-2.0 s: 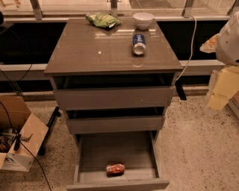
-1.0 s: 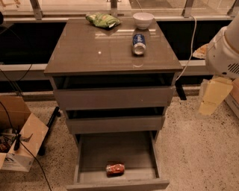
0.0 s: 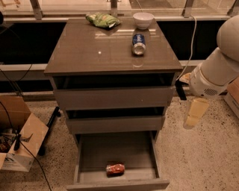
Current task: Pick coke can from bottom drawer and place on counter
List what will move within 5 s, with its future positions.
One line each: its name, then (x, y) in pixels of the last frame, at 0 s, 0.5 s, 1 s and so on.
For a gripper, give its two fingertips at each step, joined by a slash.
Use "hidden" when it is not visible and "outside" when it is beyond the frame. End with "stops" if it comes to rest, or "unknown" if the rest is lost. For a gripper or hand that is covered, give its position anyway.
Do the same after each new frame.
robot gripper: (188, 127)/(180, 79) (183, 130)/(176, 83) (170, 136)/(165, 92) (153, 145)/(151, 102) (141, 149)/(143, 111) (137, 154)/(141, 120) (135, 159)/(139, 128) (131, 161)/(136, 131) (128, 165)/(133, 137) (125, 169)/(131, 144) (123, 172)/(129, 149)

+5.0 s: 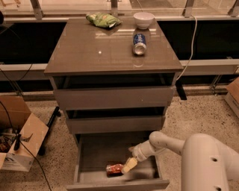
red coke can: (115, 169) (115, 169) (115, 169) (115, 169) (115, 169) (117, 169) (118, 168) (119, 170) (120, 169) (124, 167) (132, 163)
robot gripper: (123, 172)/(129, 149) (122, 171)/(128, 149) (120, 170)/(127, 150) (115, 172)/(124, 150) (111, 173)/(120, 152) (109, 171)/(117, 153) (108, 169)/(115, 155) (109, 170)/(114, 158) (110, 169)/(114, 158) (114, 167)/(117, 155) (121, 162)/(125, 149)

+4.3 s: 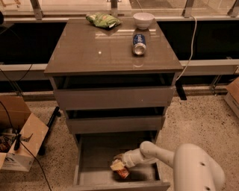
red coke can: (121, 169) (129, 164) (138, 160) (144, 155) (145, 149) (146, 147) (150, 141) (153, 122) (152, 108) (149, 96) (146, 84)
robot gripper: (111, 168)/(115, 157) (119, 164)/(123, 151) (126, 159)/(131, 145) (131, 154)/(136, 138) (131, 147)/(137, 130) (132, 146)/(139, 129) (137, 140)/(142, 123) (140, 122)/(145, 104) (139, 108)/(143, 90) (135, 97)/(140, 78) (132, 86)/(136, 66)

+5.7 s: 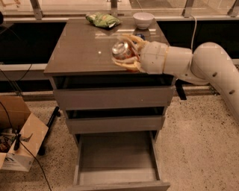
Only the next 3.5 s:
red coke can: (126, 56) (117, 43) (110, 35) (111, 37) (112, 40) (114, 42) (115, 44) (118, 46)
robot gripper: (113, 60)/(119, 37) (102, 45)/(109, 22) (96, 35)/(104, 13) (97, 35)/(107, 17) (99, 36)/(110, 20) (101, 37)/(113, 23) (103, 38)/(115, 26) (100, 48)/(123, 25)

